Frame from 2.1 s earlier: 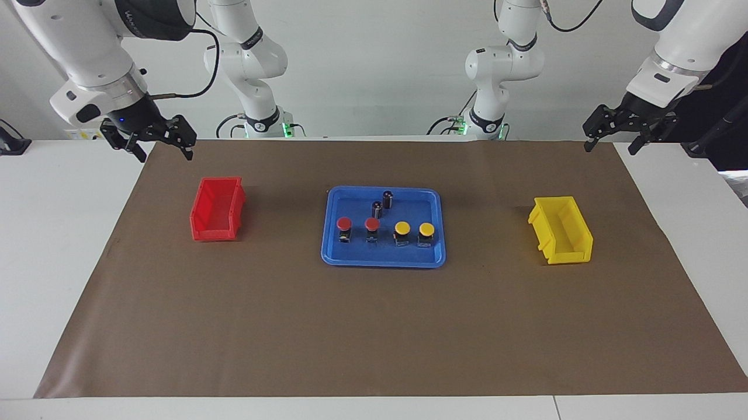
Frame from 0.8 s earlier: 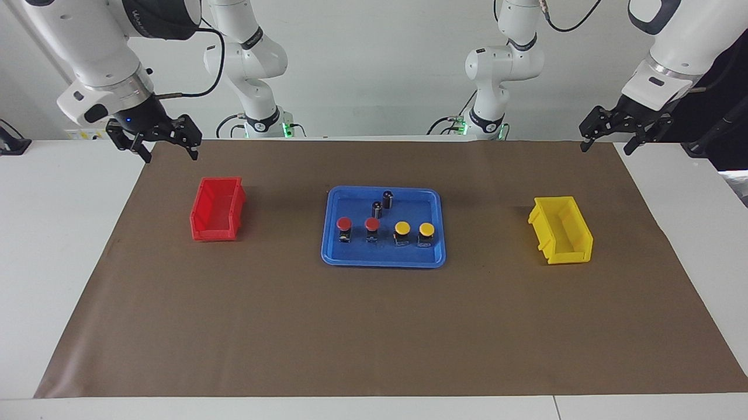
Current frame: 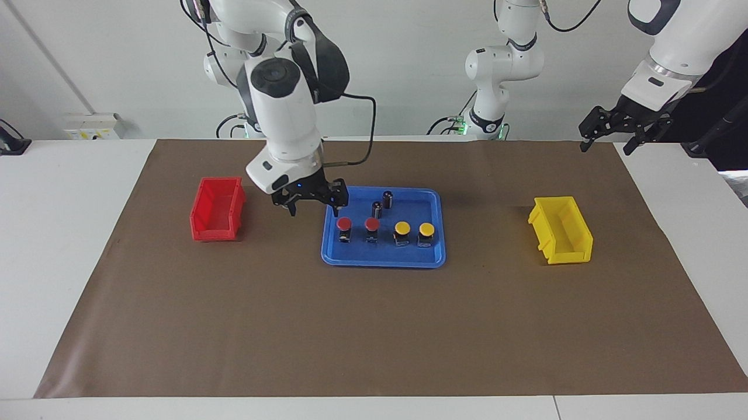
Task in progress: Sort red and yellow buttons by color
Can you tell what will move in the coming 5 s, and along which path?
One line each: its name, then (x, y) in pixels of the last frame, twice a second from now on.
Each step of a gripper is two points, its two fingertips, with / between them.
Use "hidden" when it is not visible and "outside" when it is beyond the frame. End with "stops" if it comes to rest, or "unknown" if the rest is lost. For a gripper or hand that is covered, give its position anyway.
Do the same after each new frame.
red button: (344, 230) (344, 230) (344, 230) (344, 230) (344, 230) (343, 230) (330, 225) (247, 200) (216, 187) (214, 191) (218, 195)
robot's left gripper: (586, 149)/(627, 151) (585, 148)/(625, 151) (585, 148)/(625, 150) (585, 148)/(625, 150) (585, 148)/(625, 150) (585, 148)/(625, 150) (585, 147)/(625, 150) (540, 169)/(579, 169) (440, 215)/(474, 213) (429, 235)/(456, 233) (417, 231)/(444, 229)
robot's right gripper: (295, 214)/(335, 215) (327, 231)/(361, 232) (326, 229)/(356, 230) (328, 228)/(354, 229) (331, 229)/(352, 230) (336, 228)/(356, 229) (329, 224)/(343, 224) (227, 195)/(243, 193) (209, 183)/(223, 180) (205, 188)/(219, 186) (211, 194)/(224, 192)

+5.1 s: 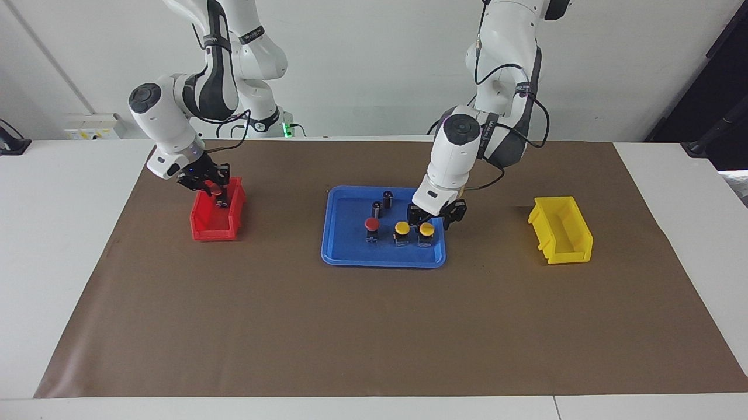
red button: (372, 230) (372, 230) (372, 230) (372, 230) (372, 230) (372, 230) (372, 230) (372, 230) (372, 230) (370, 230) (336, 223)
yellow button: (425, 234) (425, 234) (429, 235) (444, 231) (496, 218) (574, 220) (563, 215) stops
robot's left gripper: (418, 231)/(444, 229) (417, 231)/(441, 229) (418, 231)/(433, 229) (431, 226)/(445, 224) (505, 214)/(520, 213) (577, 214)/(590, 211) (560, 208)/(572, 205) (554, 215)/(566, 213) (554, 217)/(566, 214) (559, 213)/(576, 210) (574, 176)/(607, 173)
robot's right gripper: (212, 195)/(225, 192) (214, 195)/(227, 192) (211, 196)/(228, 192) (206, 193)/(227, 188) (262, 197)/(290, 194) (346, 221)/(373, 221) (361, 232)/(386, 233) (360, 231)/(385, 231) (360, 230)/(383, 231) (363, 230)/(379, 231) (342, 230)/(356, 231)

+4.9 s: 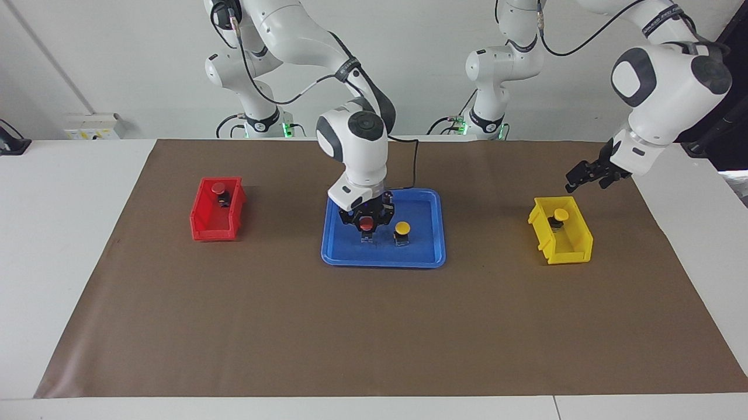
red button: (367, 230) (262, 207) (223, 204) (216, 209) (215, 211) stops
yellow button: (402, 233) (402, 233) (402, 233) (402, 233) (402, 233) (402, 233) (402, 233) (402, 233) (402, 233) (410, 231) (481, 225)
robot's left gripper: (571, 191)/(602, 186) (578, 149)/(616, 149) (584, 144)/(623, 145) (583, 144)/(623, 146) (583, 145)/(623, 147) (562, 160)/(601, 160) (431, 201)/(464, 197) (399, 228)/(429, 223) (393, 231)/(414, 227) (397, 228)/(411, 225) (478, 221)/(493, 218)
robot's right gripper: (361, 231)/(374, 231) (257, 210)/(273, 209) (209, 207)/(224, 206) (205, 209)/(219, 208) (209, 213)/(222, 212) (209, 214)/(221, 212) (210, 214)/(225, 212) (202, 211)/(226, 209) (180, 198)/(212, 195) (143, 161)/(185, 159) (124, 161)/(168, 160)

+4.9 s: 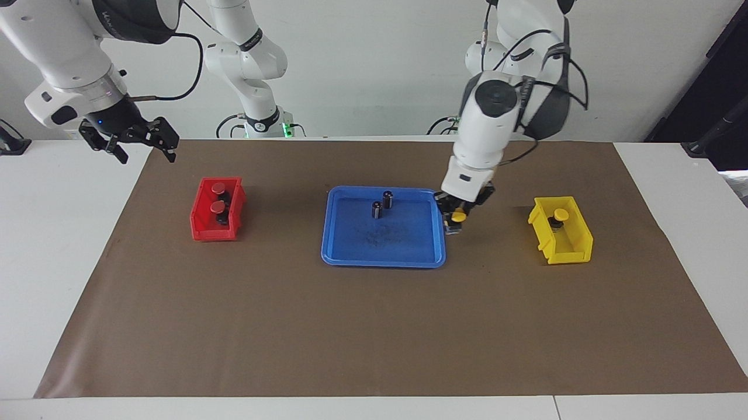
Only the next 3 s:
yellow button: (456, 222) (570, 237) (581, 239) (576, 242) stops
robot's left gripper: (454, 219)/(468, 215) (588, 232)/(603, 230) (578, 233)/(593, 232) (573, 237)/(587, 236) (570, 240)/(585, 239) (573, 234)/(606, 231) (597, 192)/(636, 192)

